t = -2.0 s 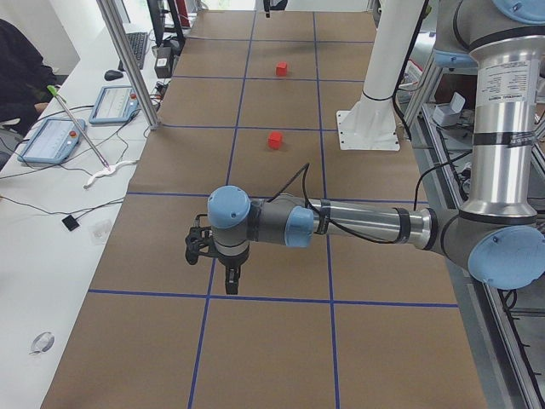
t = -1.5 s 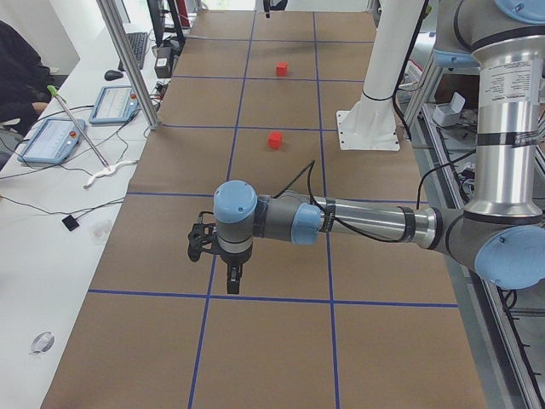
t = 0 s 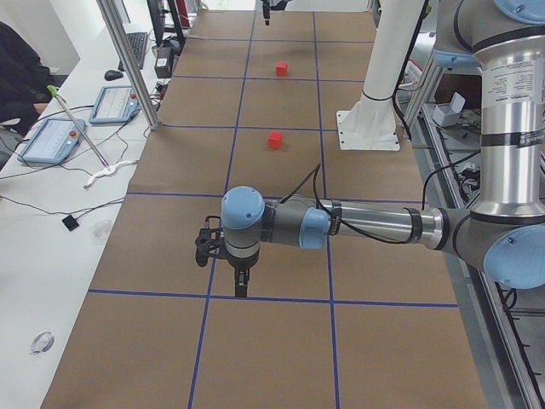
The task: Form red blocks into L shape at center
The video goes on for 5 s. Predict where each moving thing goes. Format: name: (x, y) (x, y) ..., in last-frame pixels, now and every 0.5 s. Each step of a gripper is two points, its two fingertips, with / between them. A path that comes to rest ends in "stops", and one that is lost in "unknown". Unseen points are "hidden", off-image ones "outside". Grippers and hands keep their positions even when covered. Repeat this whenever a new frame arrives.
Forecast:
red block: (281, 69) (281, 69) (281, 69) (281, 69) (281, 69) (281, 69) (281, 70) (275, 77) (277, 99) (280, 121) (281, 126)
robot's right gripper: (269, 26)/(269, 20) (272, 48)/(276, 42) (277, 61)/(282, 54) (281, 67)/(285, 60) (280, 71)/(284, 64) (280, 72)/(284, 66) (281, 73)/(283, 68) (274, 83)/(276, 78) (277, 105)/(279, 100) (279, 126)/(281, 120) (280, 131)/(282, 124)

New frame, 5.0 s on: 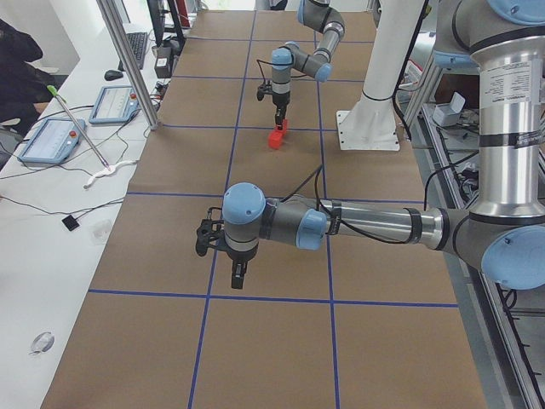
robot's left gripper: (238, 283)/(243, 253) (238, 283)/(243, 253) (238, 282)/(243, 252) (238, 282)/(243, 252) (238, 282)/(243, 252) (238, 282)/(243, 252) (238, 282)/(243, 252) (238, 282)/(243, 252) (238, 281)/(243, 251) (237, 279)/(243, 250) (238, 244)/(243, 216)
robot's right gripper: (280, 131)/(282, 124) (280, 130)/(283, 123) (281, 128)/(283, 121) (281, 128)/(284, 121) (282, 128)/(283, 121) (282, 128)/(283, 121) (282, 128)/(283, 121) (282, 128)/(284, 121) (283, 129)/(285, 122) (283, 129)/(285, 117) (276, 107)/(280, 97)

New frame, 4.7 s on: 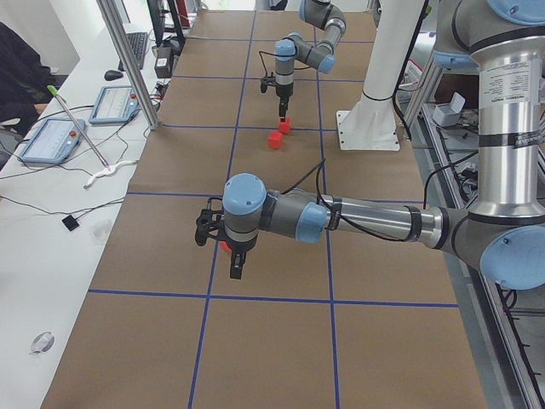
red block: (275, 140) (275, 140) (275, 140) (275, 140) (275, 140) (275, 140) (275, 139) (276, 139) (272, 133) (266, 126) (263, 121)
robot's left gripper: (237, 274)/(242, 244) (242, 219)/(246, 194) (253, 170)/(256, 150) (267, 143)/(272, 127) (271, 141)/(277, 127) (272, 144)/(278, 130) (273, 144)/(279, 131) (275, 143)/(278, 134) (269, 138)/(272, 130) (265, 128)/(267, 121) (265, 124)/(266, 117)
robot's right gripper: (283, 124)/(285, 113) (268, 92)/(274, 83) (258, 66)/(263, 59) (257, 56)/(260, 48) stops

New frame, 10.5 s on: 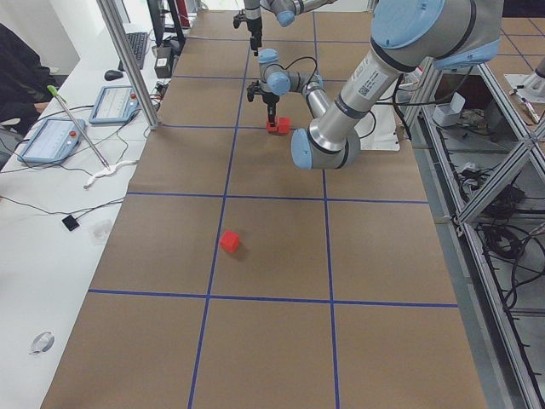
robot's left gripper: (272, 127)/(273, 120) (272, 127)/(273, 120) (273, 126)/(273, 119) (273, 127)/(273, 120) (274, 128)/(275, 121) (275, 128)/(275, 121) (276, 128)/(277, 121) (277, 128)/(277, 121) (277, 128)/(277, 121) (278, 128)/(279, 117) (278, 122)/(279, 109)

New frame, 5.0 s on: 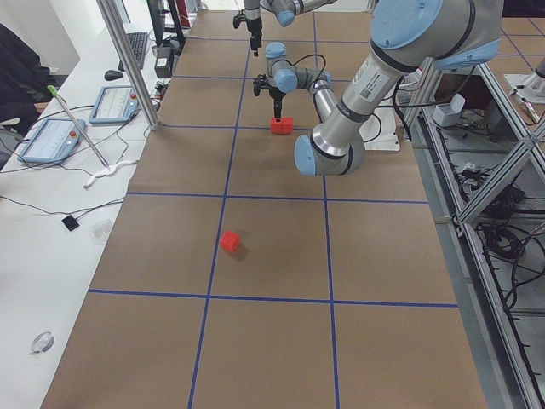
red block: (229, 241) (229, 241) (229, 241) (229, 241) (229, 241) (229, 241) (229, 241) (234, 233) (250, 199) (266, 165) (277, 142)
robot's left gripper: (278, 122)/(279, 109) (278, 136)/(280, 122) (259, 180)/(268, 163) (220, 224)/(235, 207) (209, 240)/(224, 223) (215, 246)/(228, 227) (219, 248)/(232, 230) (223, 243)/(230, 231) (236, 198)/(235, 187) (274, 154)/(265, 148) (282, 140)/(271, 138)

